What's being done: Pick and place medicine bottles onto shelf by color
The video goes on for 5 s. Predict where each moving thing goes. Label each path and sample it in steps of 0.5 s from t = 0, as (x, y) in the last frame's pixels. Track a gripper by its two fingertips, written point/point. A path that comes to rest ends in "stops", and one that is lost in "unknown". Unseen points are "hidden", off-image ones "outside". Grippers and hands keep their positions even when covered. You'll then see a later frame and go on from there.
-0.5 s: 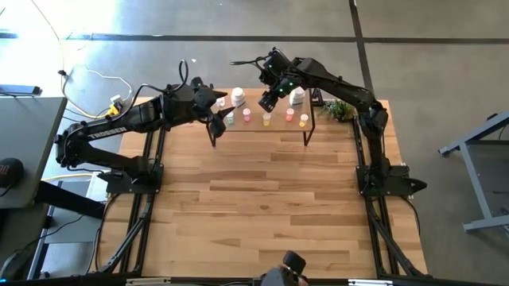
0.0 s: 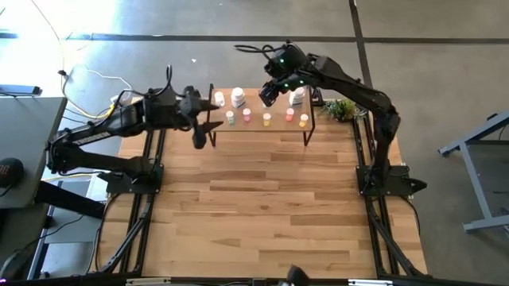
robot's left gripper: (220, 106)/(224, 120) (205, 131)/(206, 143) (201, 141)/(201, 152) (205, 149)/(205, 159) stops
robot's right gripper: (261, 93)/(266, 87) (245, 115)/(250, 108) (246, 120)/(251, 113) (283, 103)/(288, 93) (315, 122)/(320, 113) (313, 154)/(315, 145) (313, 168)/(314, 161) (318, 160)/(320, 153) stops

